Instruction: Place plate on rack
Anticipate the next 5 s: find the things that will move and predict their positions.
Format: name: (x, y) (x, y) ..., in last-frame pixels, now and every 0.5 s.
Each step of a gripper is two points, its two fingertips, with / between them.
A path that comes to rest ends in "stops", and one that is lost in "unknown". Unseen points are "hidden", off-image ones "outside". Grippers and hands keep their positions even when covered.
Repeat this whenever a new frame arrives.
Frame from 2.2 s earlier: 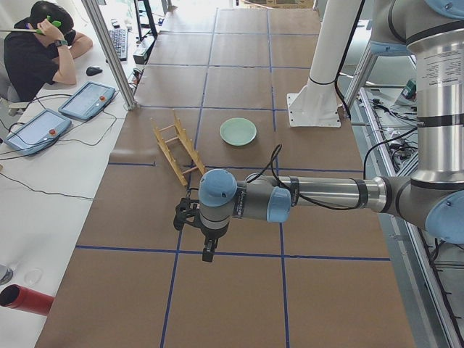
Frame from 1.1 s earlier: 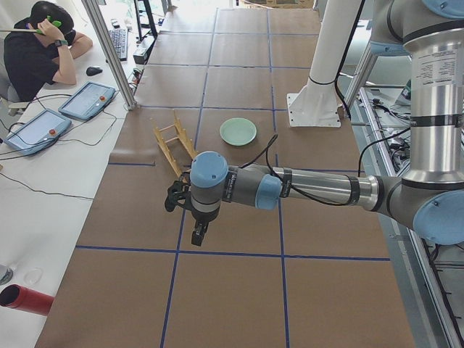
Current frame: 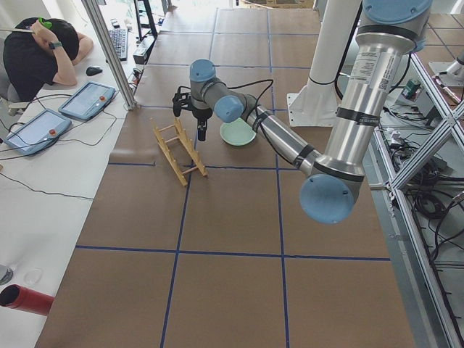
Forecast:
light green plate: (238, 131) (238, 131) (238, 131) (238, 131) (238, 131) (238, 131) (239, 128) (229, 109) (208, 75) (186, 71) (163, 88)
robot's left gripper: (202, 141)/(204, 123) (213, 116)/(211, 102) (222, 119)/(218, 108) (233, 123)/(230, 114) (237, 123)/(235, 117) (237, 123)/(236, 121) (236, 122)/(236, 122) (232, 95)/(232, 95) (212, 53)/(212, 52) (184, 40)/(184, 40) (162, 62)/(162, 62)

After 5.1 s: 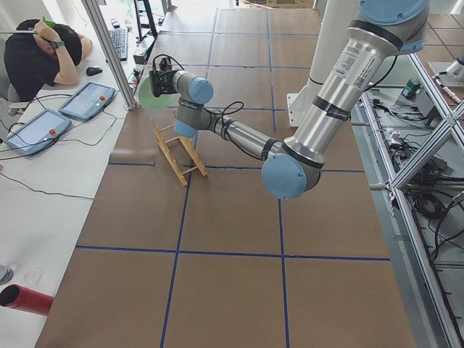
light green plate: (157, 93) (155, 108) (159, 114) (163, 118) stops
robot's left gripper: (159, 72)/(159, 71) (155, 89)/(155, 88) (158, 96)/(158, 95) (164, 101)/(164, 100) (166, 106)/(164, 97) (172, 118)/(167, 98) (181, 142)/(178, 123) (183, 166)/(187, 150) (185, 220)/(197, 200) (201, 249)/(210, 224) (205, 253)/(212, 226)

